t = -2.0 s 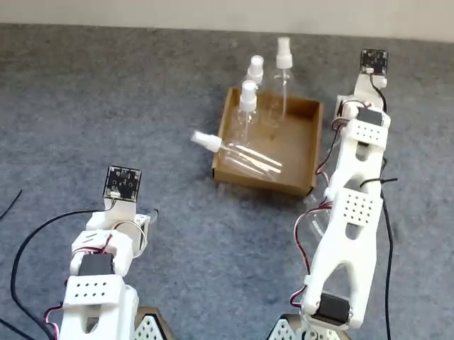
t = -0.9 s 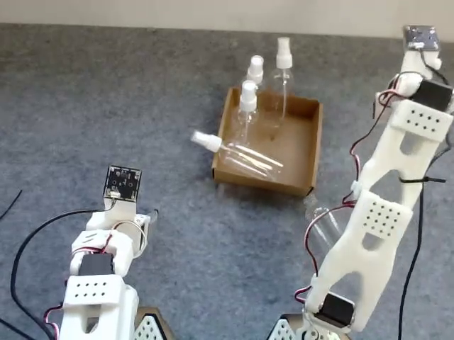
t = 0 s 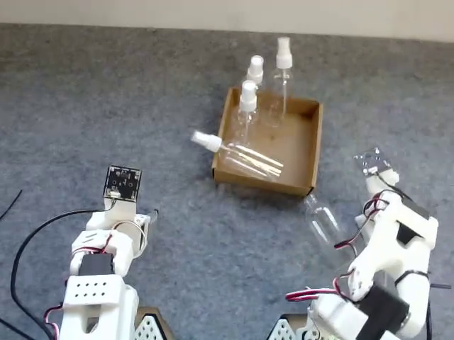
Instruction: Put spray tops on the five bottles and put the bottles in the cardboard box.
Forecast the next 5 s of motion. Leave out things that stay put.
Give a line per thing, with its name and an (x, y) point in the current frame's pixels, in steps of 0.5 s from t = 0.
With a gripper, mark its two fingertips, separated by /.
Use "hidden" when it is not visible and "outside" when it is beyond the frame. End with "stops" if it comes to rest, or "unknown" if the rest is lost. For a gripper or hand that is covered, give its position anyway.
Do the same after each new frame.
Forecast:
left gripper: (128, 208)/(157, 212) (127, 204)/(156, 209) (126, 203)/(156, 208) (128, 204)/(156, 210) (113, 176)/(145, 179) (129, 153)/(161, 154) (148, 148)/(178, 151) (167, 143)/(196, 147) (161, 144)/(190, 147) (149, 146)/(178, 149) (139, 150)/(168, 153)
right gripper: (362, 228)/(379, 220) (293, 195)/(314, 183) (243, 181)/(263, 165) (227, 181)/(245, 163) (243, 161)/(264, 147) (284, 154)/(306, 145) (278, 160)/(298, 151) (271, 165)/(290, 157) (270, 167)/(288, 160) stops

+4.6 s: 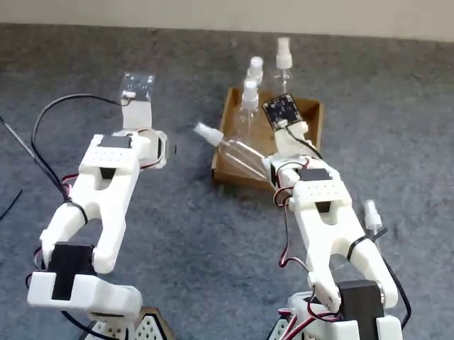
clear plastic bottle body: (328, 232) hidden (328, 232) (328, 232) (328, 232) (328, 232) (328, 232) (328, 232) (328, 232) (336, 233) (419, 221)
left gripper: (146, 146)/(175, 149) (138, 152)/(167, 154) (128, 155)/(157, 156) (128, 156)/(158, 157) stops
right gripper: (269, 169)/(287, 161) (267, 169)/(289, 159) (228, 171)/(248, 156) (223, 167)/(242, 150) (225, 164)/(240, 149) (225, 164)/(240, 149) (243, 169)/(264, 155) (315, 208)/(337, 199) (316, 226)/(336, 216) (325, 232)/(345, 222) (406, 220)/(427, 217)

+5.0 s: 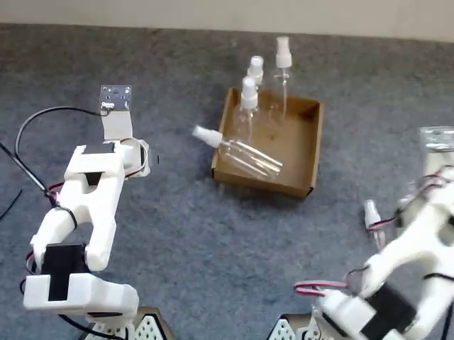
white spray top with tube: (376, 234) (376, 234) (376, 234) (376, 234) hidden hidden (224, 223) (207, 221) stops
left gripper: (128, 159)/(158, 160) (131, 159)/(160, 161) (131, 159)/(160, 161) (131, 159)/(160, 161) (131, 160)/(160, 162) (125, 166)/(155, 170) (100, 178)/(134, 183) (103, 180)/(138, 186) (116, 178)/(151, 184) (142, 178)/(177, 186) (175, 191)/(206, 199)
right gripper: (406, 220)/(427, 217) (403, 225)/(426, 222) (399, 211)/(422, 209) (367, 210)/(385, 208) (356, 212)/(369, 210) (301, 200)/(314, 196) (206, 205)/(219, 199) (198, 200)/(213, 193) (219, 193)/(237, 183) (322, 207)/(343, 198) (379, 208)/(403, 202)

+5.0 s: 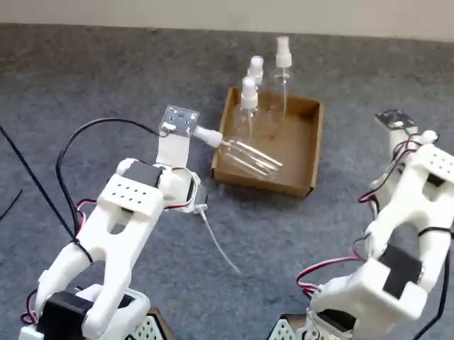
white spray top with tube: (207, 221) (207, 221) (207, 221) (205, 221) (197, 222) (185, 222) (172, 222) (167, 222) (167, 222) (166, 189) (166, 146)
left gripper: (175, 191)/(206, 199) (178, 193)/(206, 199) (182, 195)/(205, 198) (184, 197)/(204, 198) (184, 197)/(196, 198) (175, 195)/(188, 196) (167, 192)/(180, 194) (164, 191)/(176, 193) (163, 191)/(176, 193) (161, 155)/(179, 158) (159, 109)/(182, 114)
right gripper: (379, 208)/(403, 202) (387, 209)/(412, 204) (395, 211)/(421, 206) (401, 212)/(428, 208) (401, 212)/(428, 208) (400, 215)/(427, 210) (400, 218)/(426, 213) (401, 221)/(425, 217) (403, 225)/(424, 222) (360, 214)/(384, 207) (307, 200)/(334, 188)

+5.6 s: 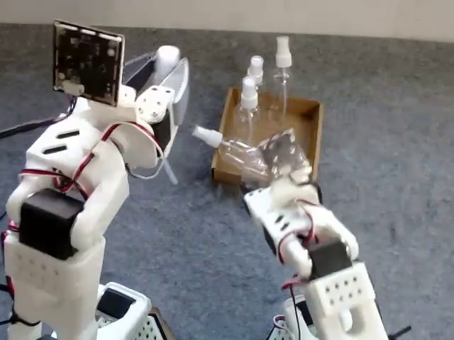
clear plastic bottle body: (260, 177) (252, 187) (245, 196) (245, 196) (245, 196) (250, 194) (254, 187) (251, 182) (249, 182) (248, 182) (251, 166)
white spray top with tube: (165, 96) (204, 93) (235, 90) (233, 88) (245, 108) (255, 143) (247, 160) (245, 156) (244, 154) (243, 153) (248, 137)
left gripper: (157, 54)/(186, 61) (199, 51)/(228, 58) (231, 48)/(261, 55) (226, 45)/(258, 52) (243, 68)/(271, 77) (253, 106)/(279, 116) (240, 134)/(264, 145) (233, 126)/(257, 137) (224, 103)/(246, 114) (219, 99)/(239, 110) (184, 123)/(216, 132)
right gripper: (243, 183)/(273, 166) (232, 191)/(264, 172) (223, 197)/(257, 177) (222, 200)/(255, 179) (222, 200)/(256, 179) (227, 198)/(260, 176) (230, 188)/(263, 165) (226, 180)/(259, 159) (226, 179)/(259, 159) (226, 179)/(259, 160) (229, 164)/(265, 147)

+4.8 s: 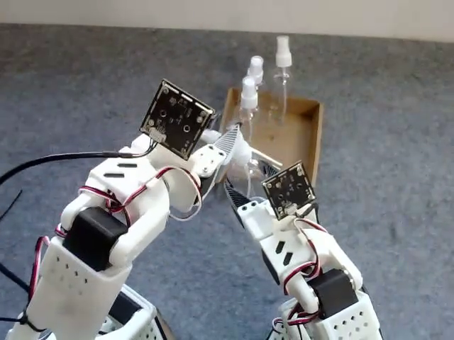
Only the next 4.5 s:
clear plastic bottle body: (248, 182) (255, 143) (224, 145) (192, 147) (186, 148) (206, 145) (272, 117) (297, 108) (306, 108) (304, 115)
white spray top with tube: (243, 155) (255, 110) (224, 114) (193, 118) (188, 120) (214, 128) (282, 100) (305, 89) (312, 88) (311, 95)
clear bottle with white spray top: (280, 85) (280, 85) (280, 84) (280, 84) (278, 96) (277, 99) (277, 103) (277, 107) stops
left gripper: (219, 114)/(240, 125) (131, 136)/(182, 144) (147, 142)/(187, 153) (163, 148)/(192, 162) (167, 148)/(195, 164) (180, 149)/(212, 172) (175, 146)/(211, 161) (170, 148)/(205, 160) (166, 152)/(201, 162) (167, 152)/(201, 163)
right gripper: (226, 180)/(259, 160) (234, 140)/(273, 127) (202, 144)/(240, 126) (171, 149)/(206, 125) (165, 149)/(200, 125) (189, 149)/(223, 125) (257, 116)/(294, 103) (283, 102)/(316, 95) (293, 98)/(320, 95) (292, 106)/(317, 103)

